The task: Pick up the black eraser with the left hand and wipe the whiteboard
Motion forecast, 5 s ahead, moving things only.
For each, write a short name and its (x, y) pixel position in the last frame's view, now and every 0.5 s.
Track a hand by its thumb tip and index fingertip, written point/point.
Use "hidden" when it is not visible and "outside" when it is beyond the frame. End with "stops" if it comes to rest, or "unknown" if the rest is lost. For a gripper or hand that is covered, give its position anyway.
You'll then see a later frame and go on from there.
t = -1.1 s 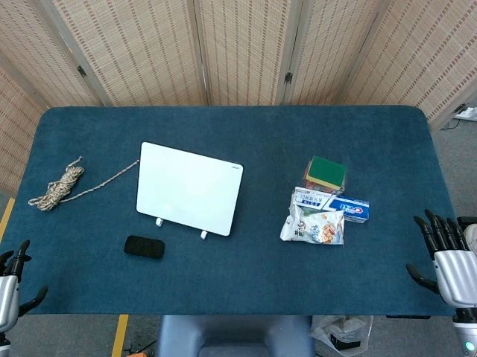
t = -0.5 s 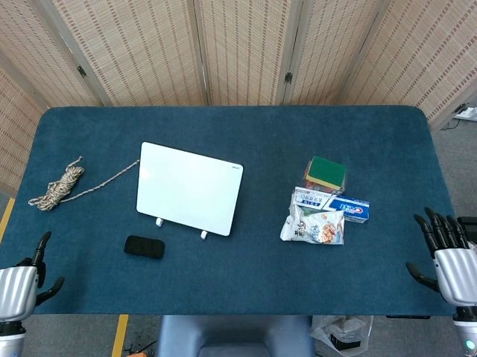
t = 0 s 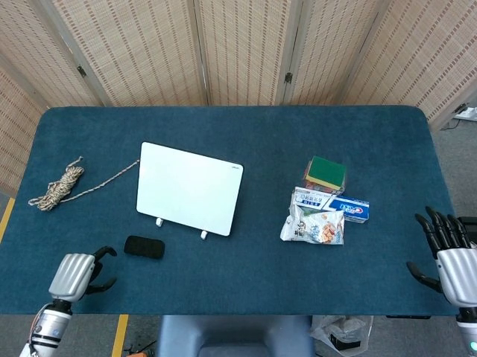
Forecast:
black eraser: (145, 247) (145, 247) (145, 247) (145, 247) (143, 248) (136, 229) (157, 205) (177, 189) (182, 181) (184, 181) (187, 181)
left robot hand: (116, 279)/(116, 254) (134, 270)/(127, 236) (143, 265)/(147, 234) (145, 260)/(147, 235) (145, 258)/(144, 237) (138, 240)/(135, 220) (158, 216)/(155, 195) (178, 200)/(175, 178) (184, 192)/(182, 171) (187, 192)/(186, 167) (190, 193)/(192, 160)
right robot hand: (408, 263)/(417, 215) (408, 263)/(417, 216) (410, 263)/(418, 216) (415, 263)/(426, 216) (416, 264)/(428, 216) (421, 264)/(438, 215) (441, 266)/(470, 220) (444, 267)/(476, 221) stops

